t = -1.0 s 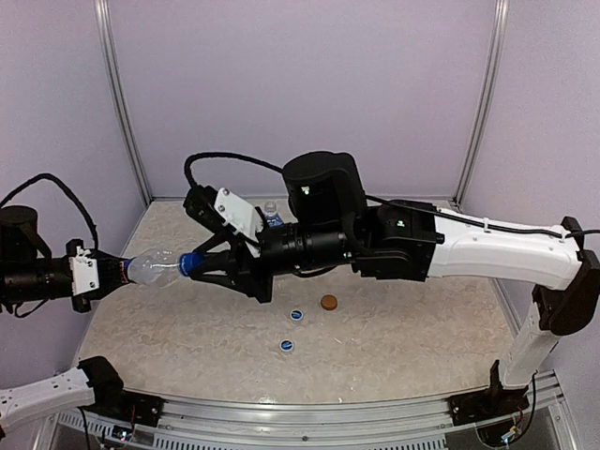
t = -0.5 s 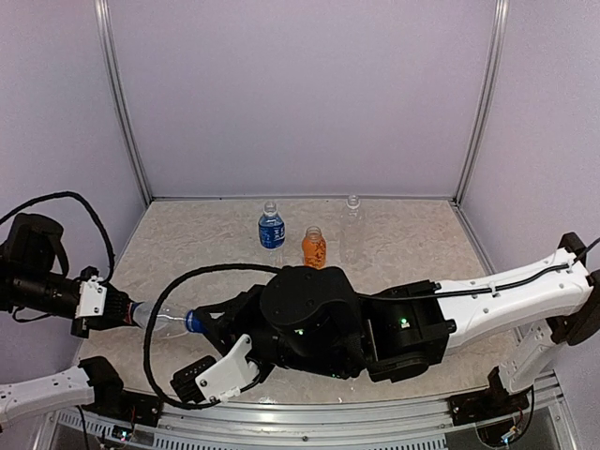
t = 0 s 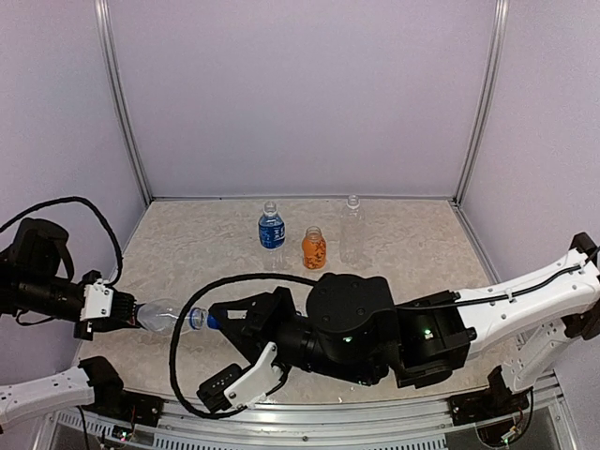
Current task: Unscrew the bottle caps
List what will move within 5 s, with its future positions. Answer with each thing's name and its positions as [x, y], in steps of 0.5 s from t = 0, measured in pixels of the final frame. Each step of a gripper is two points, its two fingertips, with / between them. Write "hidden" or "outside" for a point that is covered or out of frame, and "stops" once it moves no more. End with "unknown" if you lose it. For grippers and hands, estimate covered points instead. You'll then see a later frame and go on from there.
clear Pepsi bottle: [162, 316] [143, 251] [131, 228] [126, 235] [126, 244] [128, 244] [144, 255] [203, 266] [250, 272] stops
dark blue bottle cap: [215, 320] [280, 275] hidden [321, 344] stops
robot's left gripper: [140, 311]/[138, 326] [138, 266]/[142, 281] [127, 235]/[133, 248] [125, 242]/[130, 257] [128, 255]/[131, 273] [129, 253]/[132, 271] [130, 235]/[140, 288] [118, 248]/[142, 269] [96, 257]/[126, 254] stops
robot's right gripper: [219, 322]/[214, 311] [282, 236]/[288, 226] [317, 338]/[324, 332] [288, 331]/[320, 308] [168, 172]/[204, 123] [123, 190]/[140, 166] [131, 193]/[139, 181] [214, 220]/[223, 211] [234, 237]/[242, 229] [217, 240]/[248, 209] [347, 142]/[387, 136]

